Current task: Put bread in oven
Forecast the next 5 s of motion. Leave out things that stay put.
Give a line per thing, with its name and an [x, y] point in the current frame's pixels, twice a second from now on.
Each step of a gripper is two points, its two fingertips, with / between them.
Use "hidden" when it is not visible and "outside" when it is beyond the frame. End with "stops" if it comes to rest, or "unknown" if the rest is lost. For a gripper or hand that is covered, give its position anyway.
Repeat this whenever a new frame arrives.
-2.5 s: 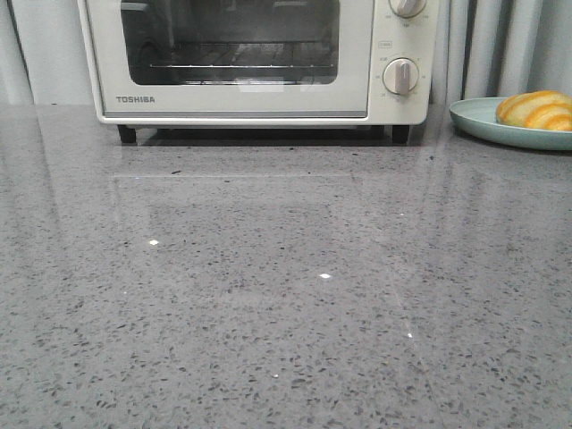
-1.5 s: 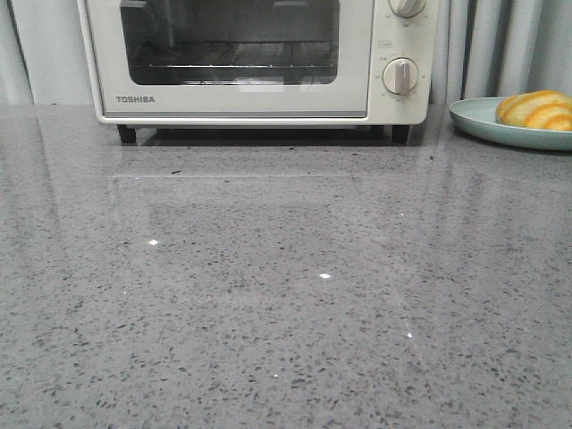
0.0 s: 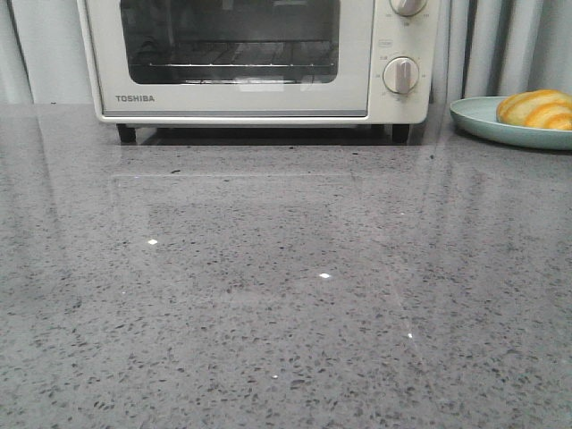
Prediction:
white toaster oven door with glass window: [230, 54] [230, 54] [230, 54] [230, 54] [226, 55] [222, 82] [216, 122] [221, 143] stops
left gripper: outside outside outside outside outside [152, 82]/[159, 66] [144, 128]/[152, 109] [139, 97]/[147, 79] outside outside outside

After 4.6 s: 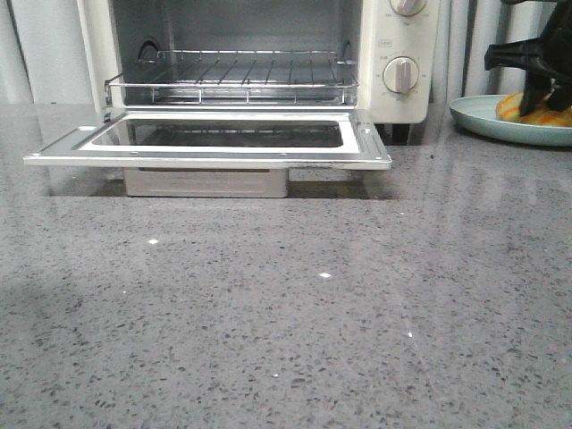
golden croissant bread: [540, 111] hidden hidden [234, 41] [239, 48] [254, 54] stops
right gripper: [525, 114]/[554, 109] outside outside [245, 38]/[224, 24] [245, 48]/[223, 38] [251, 46]/[245, 31] outside outside outside outside outside

